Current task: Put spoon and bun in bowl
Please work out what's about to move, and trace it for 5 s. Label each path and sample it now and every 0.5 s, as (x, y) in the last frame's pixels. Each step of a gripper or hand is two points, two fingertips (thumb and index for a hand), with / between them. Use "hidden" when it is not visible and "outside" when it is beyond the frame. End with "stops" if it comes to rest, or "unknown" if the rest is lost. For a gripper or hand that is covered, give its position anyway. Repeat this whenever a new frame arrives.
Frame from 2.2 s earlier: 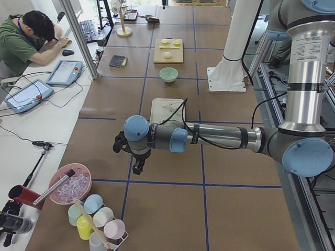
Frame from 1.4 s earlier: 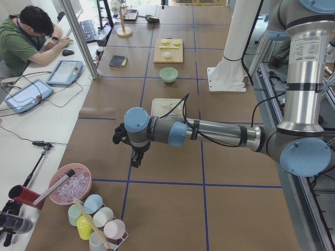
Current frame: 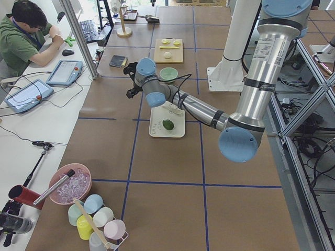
white spoon: (170, 108) (170, 108) (170, 108) (170, 108) (169, 106) (166, 93) (163, 80) (164, 76) (164, 76) hidden hidden
left gripper: (127, 96)/(130, 98) (147, 104)/(149, 107) (157, 110)/(159, 112) (160, 109)/(163, 110) (162, 105)/(165, 106) (159, 94)/(162, 95) (157, 82)/(160, 83) (159, 77)/(161, 78) (161, 77)/(164, 77) (146, 83)/(149, 84) (132, 97)/(135, 99)
right gripper: (152, 6)/(154, 6) (152, 6)/(154, 6) (152, 6)/(154, 6) (152, 6)/(154, 6) (152, 6)/(154, 6) (152, 6)/(154, 6) (152, 6)/(154, 6) (152, 6)/(154, 6) (152, 6)/(154, 6) (151, 9)/(154, 9) (151, 13)/(153, 13)

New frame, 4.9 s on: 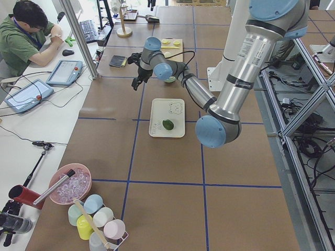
round white bun: (167, 55) (167, 55) (167, 55) (167, 55) (167, 55) (167, 55) (167, 55) (168, 62) (169, 72) stops
left gripper: (133, 88)/(136, 90) (129, 135)/(132, 136) (125, 183)/(129, 182) (127, 187)/(131, 186) stops
right gripper: (151, 10)/(153, 10) (154, 21)/(156, 21) (157, 32)/(160, 32) (161, 41)/(163, 42) (165, 48)/(166, 48) (168, 54)/(169, 55) (168, 55)/(169, 56) (169, 62)/(170, 64) (171, 71)/(172, 73) (171, 73)/(172, 74) (164, 55)/(165, 56)
hand (with wristwatch) on the left: (59, 35)/(62, 36) (59, 35)/(62, 36) (59, 35)/(62, 36) (57, 38)/(59, 39) (55, 42)/(55, 44) (53, 46)/(52, 49) (47, 46)/(51, 49) (40, 50)/(43, 54) (43, 53)/(46, 57) stops
hand (bare wrist) on the right: (59, 37)/(63, 39) (59, 37)/(63, 39) (59, 37)/(63, 39) (62, 37)/(66, 39) (65, 37)/(70, 40) (69, 38)/(74, 40) stops

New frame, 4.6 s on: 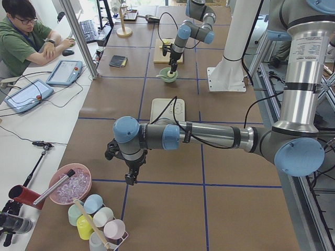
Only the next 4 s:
right gripper: (171, 73)/(172, 74) (161, 50)/(163, 51) (151, 27)/(153, 28) (149, 11)/(151, 11) (157, 6)/(159, 6) (160, 5)/(162, 5) (162, 6)/(164, 6) stops
hand (with wristwatch) on the left: (44, 53)/(48, 58) (44, 53)/(47, 58) (44, 53)/(47, 58) (43, 44)/(43, 49) (39, 23)/(33, 27) (37, 14)/(31, 14) (36, 11)/(32, 6) stops

